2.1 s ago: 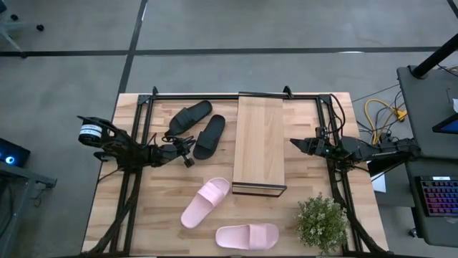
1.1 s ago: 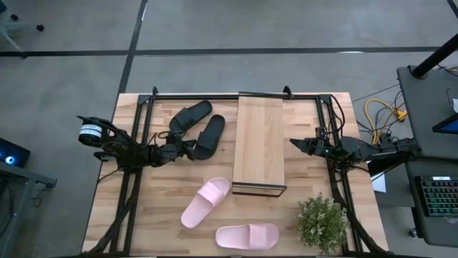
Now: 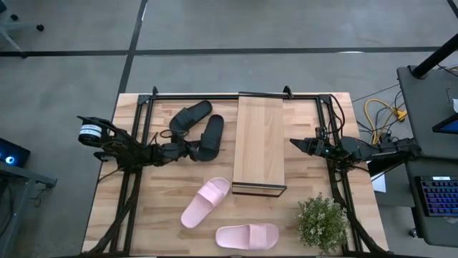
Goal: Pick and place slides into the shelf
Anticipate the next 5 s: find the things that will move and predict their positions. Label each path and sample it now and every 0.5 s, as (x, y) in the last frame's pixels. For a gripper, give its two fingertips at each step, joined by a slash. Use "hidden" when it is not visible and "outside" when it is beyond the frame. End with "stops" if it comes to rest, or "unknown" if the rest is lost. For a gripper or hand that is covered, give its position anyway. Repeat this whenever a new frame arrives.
robot's left gripper: (201, 142)/(201, 142) (202, 143)/(202, 143) (207, 147)/(207, 147) (203, 138)/(203, 138) (195, 125)/(195, 125) (198, 137)/(198, 137) (197, 146)/(197, 146) (197, 150)/(197, 150) stops
robot's right gripper: (290, 140)/(290, 140) (290, 140)/(290, 140) (290, 140)/(290, 140) (294, 139)/(294, 139) (297, 134)/(297, 134) (283, 146)/(283, 146) (278, 167)/(278, 167) (274, 179)/(274, 179) (273, 192)/(272, 192) (269, 200)/(269, 200) (271, 207)/(271, 206)

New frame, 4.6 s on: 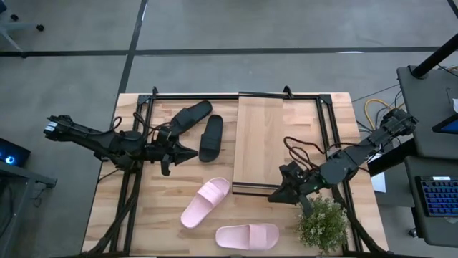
robot's right gripper: (269, 200)/(269, 200) (271, 210)/(271, 210) (271, 216)/(271, 216) (274, 221)/(274, 220) (266, 237)/(266, 234) (267, 242)/(267, 238) (268, 236)/(269, 232) (267, 231)/(269, 228) (270, 233)/(272, 229) (270, 233)/(272, 229) (266, 239)/(268, 236)

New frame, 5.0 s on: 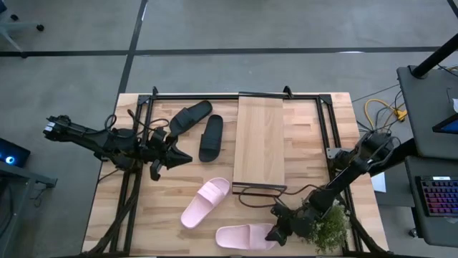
robot's right gripper: (266, 239)/(268, 236) (264, 239)/(267, 236) (266, 238)/(268, 234) (263, 234)/(265, 230) (262, 234)/(265, 230) (260, 234)/(263, 231) (258, 240)/(260, 237) (259, 240)/(260, 238) (259, 239)/(259, 239) stops

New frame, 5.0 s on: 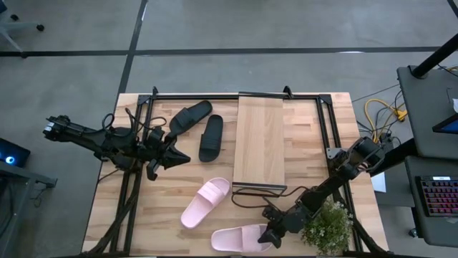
pink slide sandal: (243, 239) (243, 236) (243, 233) (243, 224) (244, 216) (244, 207) (243, 198) (244, 185) (249, 175) (254, 167) (258, 162)
robot's right gripper: (258, 241)/(258, 241) (259, 241)/(259, 241) (259, 235)/(259, 235) (262, 220)/(262, 220) (262, 210)/(262, 210) (263, 208)/(263, 208) (260, 202)/(260, 202) (261, 189)/(261, 189) (268, 174)/(268, 174) (272, 168)/(272, 168) (273, 165)/(273, 165)

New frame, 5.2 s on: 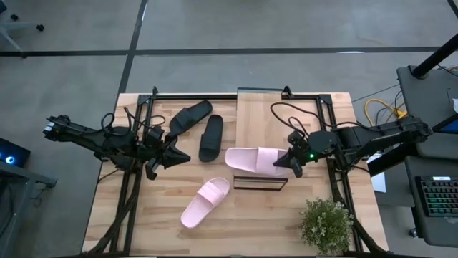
robot's left gripper: (190, 159)/(190, 159) (190, 159)/(190, 159) (190, 159)/(190, 159) (190, 159)/(190, 159) (190, 158)/(190, 158) (190, 158)/(190, 158) (190, 159)/(190, 159) (190, 158)/(190, 158) (192, 153)/(192, 153) (189, 162)/(189, 162) (192, 169)/(192, 169)
robot's right gripper: (274, 164)/(274, 164) (276, 168)/(276, 168) (278, 169)/(278, 169) (278, 169)/(278, 169) (277, 170)/(277, 170) (277, 172)/(278, 170) (280, 172)/(281, 169) (281, 166)/(280, 162) stops

